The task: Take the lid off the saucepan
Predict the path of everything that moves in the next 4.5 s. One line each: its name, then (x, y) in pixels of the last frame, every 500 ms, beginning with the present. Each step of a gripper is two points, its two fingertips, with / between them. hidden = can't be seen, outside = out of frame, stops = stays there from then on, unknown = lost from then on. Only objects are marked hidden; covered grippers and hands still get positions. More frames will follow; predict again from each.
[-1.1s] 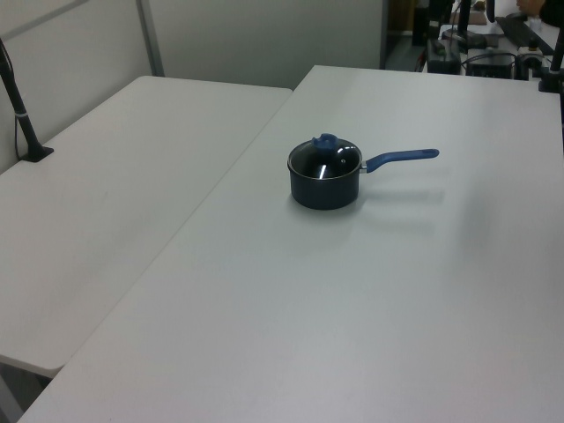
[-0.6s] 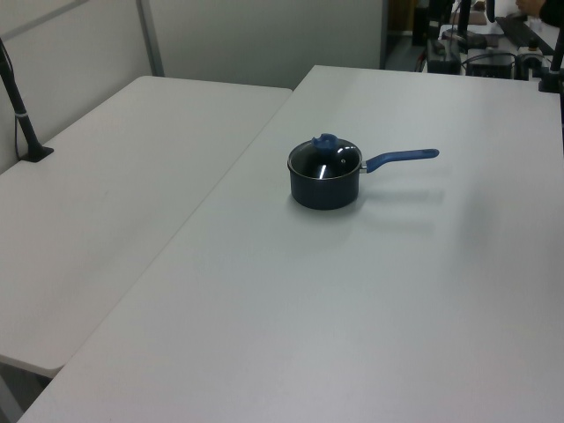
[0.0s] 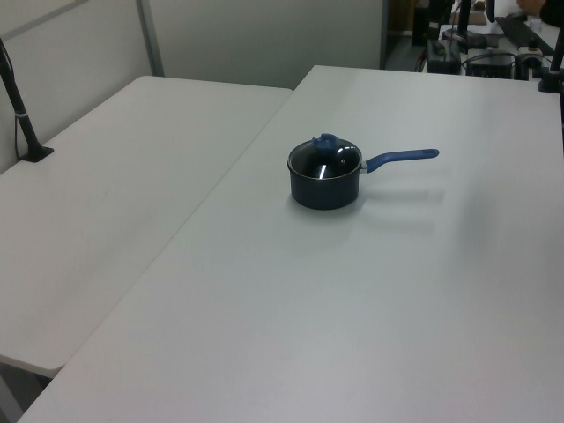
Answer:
glass lid with blue knob: (324, 158) (324, 158) (324, 158) (323, 159) (320, 158) (363, 119) (462, 126) (471, 176) (453, 206) (451, 211)
gripper: (444, 23)/(433, 38) (415, 56)/(401, 71) (354, 115)/(326, 124) (337, 143)/(306, 150) (328, 150)/(305, 153) (357, 111)/(341, 118) (460, 112)/(458, 121) (472, 169)/(473, 180) (455, 190)/(453, 204) (447, 97)/(434, 110)

